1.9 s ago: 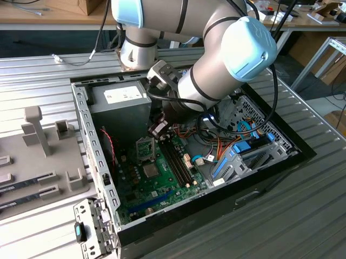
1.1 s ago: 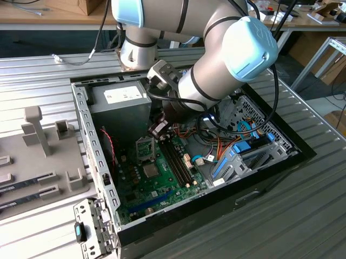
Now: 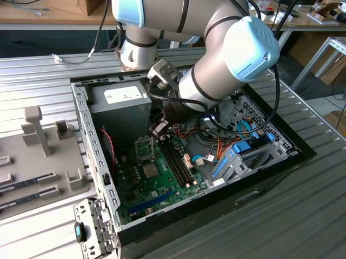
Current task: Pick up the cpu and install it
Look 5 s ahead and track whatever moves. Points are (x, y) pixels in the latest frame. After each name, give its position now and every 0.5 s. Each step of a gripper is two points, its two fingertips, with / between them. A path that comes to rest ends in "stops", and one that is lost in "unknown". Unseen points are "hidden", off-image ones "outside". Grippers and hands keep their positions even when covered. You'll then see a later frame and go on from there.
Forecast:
gripper: (152, 130)/(152, 130) (152, 131)/(152, 131) (155, 131)/(155, 131) (157, 129)/(157, 129) (156, 132)/(155, 132) (154, 135)/(153, 135) (151, 136)/(151, 137) stops

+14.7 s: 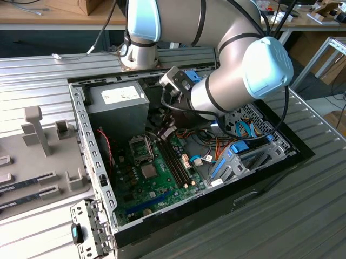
gripper: (157, 131)/(157, 131) (158, 136)/(158, 136) (157, 135)/(157, 135) (155, 134)/(155, 134) (153, 133)/(153, 134) (152, 133)/(152, 133) (151, 134)/(151, 135) (151, 136)/(151, 136) (152, 135)/(152, 135) stops

